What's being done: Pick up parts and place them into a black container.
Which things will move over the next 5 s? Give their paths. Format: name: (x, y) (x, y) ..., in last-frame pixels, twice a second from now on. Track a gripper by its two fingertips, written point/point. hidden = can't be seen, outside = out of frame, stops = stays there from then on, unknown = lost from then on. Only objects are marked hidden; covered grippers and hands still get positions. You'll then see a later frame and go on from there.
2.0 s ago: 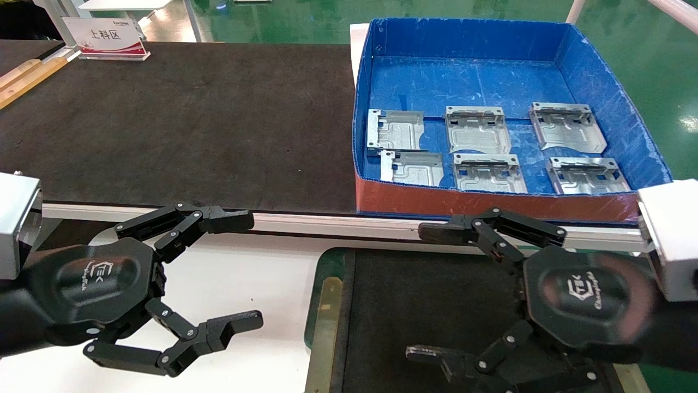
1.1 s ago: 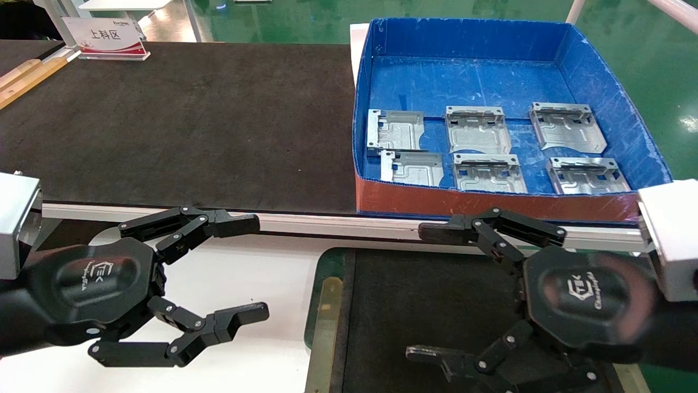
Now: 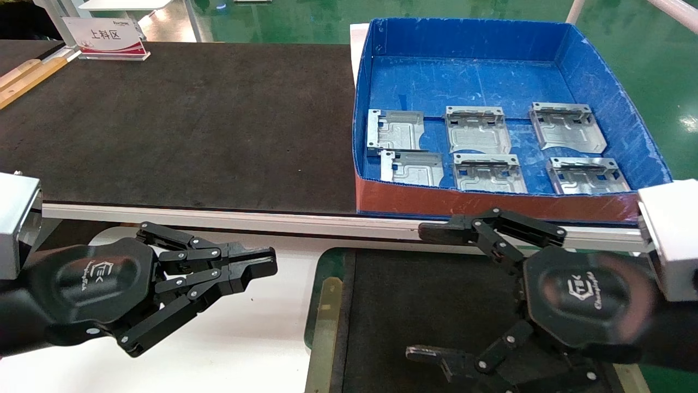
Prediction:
left gripper: (274, 255)/(276, 267) (273, 250)/(276, 274) (271, 244)/(277, 281) (268, 237)/(275, 290) (258, 224)/(267, 310) (253, 221)/(262, 318) stops
right gripper: (420, 233)/(407, 354) (420, 233)/(407, 354) (420, 233)/(407, 354) (430, 213)/(413, 324) (481, 113)/(444, 176) (551, 73)/(504, 100) (580, 94)/(534, 98) (559, 128)/(529, 117) (544, 142)/(524, 125) (543, 144)/(526, 127) (541, 146)/(529, 130)

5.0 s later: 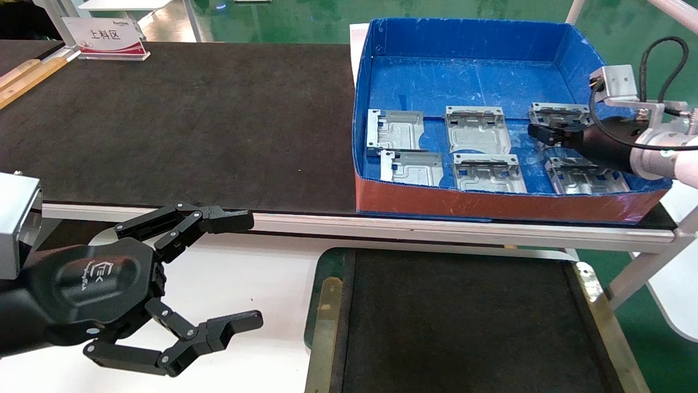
silver metal bracket: (567, 128) (564, 127) (548, 112) (533, 96) (495, 138) (425, 263) (406, 332) (404, 340) (397, 320) (386, 309) (383, 306)
right gripper: (541, 146)/(529, 130) (538, 139)/(531, 131) (524, 126)/(519, 123) (510, 114)/(506, 116) (478, 161)/(475, 165) (417, 295)/(415, 300) (401, 367)/(399, 373) (399, 370)/(398, 376) (391, 346)/(390, 351) (380, 333)/(379, 337) (377, 326)/(375, 332)

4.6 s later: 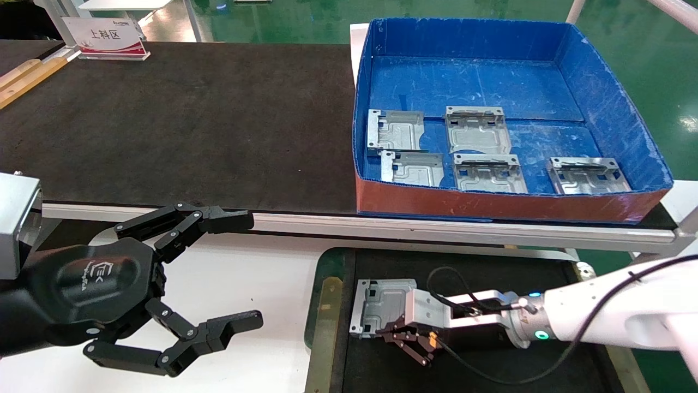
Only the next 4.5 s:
right gripper: (377, 331)/(376, 335) (377, 325)/(375, 332) (376, 319)/(374, 328) (378, 299)/(380, 337) (386, 267)/(384, 326) (395, 233)/(387, 310) (405, 199)/(389, 294) (409, 211)/(396, 316) (414, 223)/(402, 338) (419, 236)/(408, 360)

